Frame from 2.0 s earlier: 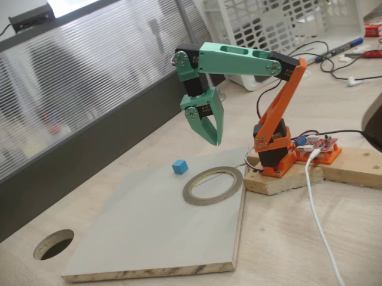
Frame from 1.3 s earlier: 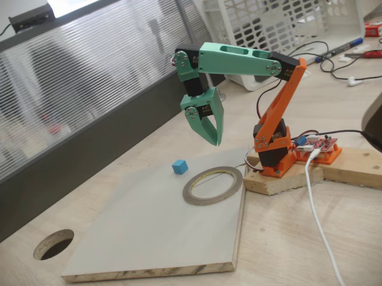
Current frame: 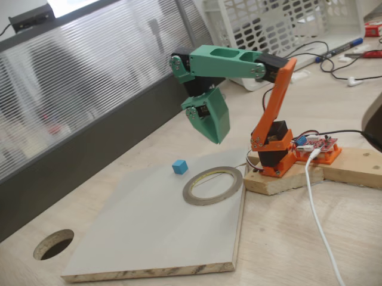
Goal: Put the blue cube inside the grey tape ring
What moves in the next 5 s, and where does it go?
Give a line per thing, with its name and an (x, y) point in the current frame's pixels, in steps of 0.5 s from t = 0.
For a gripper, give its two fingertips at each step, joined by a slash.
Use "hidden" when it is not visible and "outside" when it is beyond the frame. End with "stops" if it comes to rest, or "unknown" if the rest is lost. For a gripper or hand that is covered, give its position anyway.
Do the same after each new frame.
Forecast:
gripper: (230, 147)/(231, 146) (231, 142)/(233, 141) (187, 157)/(188, 156) (187, 161)/(188, 160) (188, 161)/(189, 160) (188, 161)/(189, 160) (187, 162)/(196, 153) (181, 154)/(211, 128) (184, 159)/(213, 132) (189, 167)/(217, 138) (190, 168)/(216, 141)

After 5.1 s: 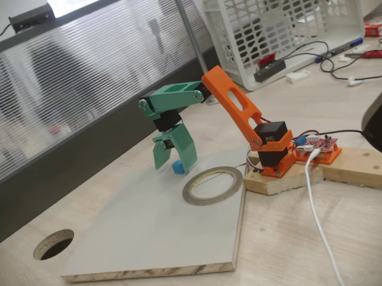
blue cube: (180, 167) (181, 167) (182, 167) (181, 167) (172, 138) (190, 159) (210, 176) (211, 177) stops
gripper: (192, 170)/(216, 146) (195, 174)/(205, 164) (189, 176)/(194, 171) (188, 174)/(193, 169) (170, 146)/(175, 142) (201, 172)/(205, 167) (215, 189)/(218, 183) (214, 190)/(217, 184) (214, 190)/(217, 184) (214, 190)/(218, 183) (220, 183)/(233, 156)

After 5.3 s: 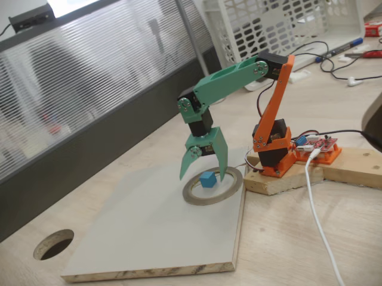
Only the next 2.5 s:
gripper: (218, 180)/(232, 154) (214, 150)/(228, 125) (214, 151)/(227, 126) (211, 153)/(212, 152) (207, 150)/(208, 149) (207, 150)/(208, 149)

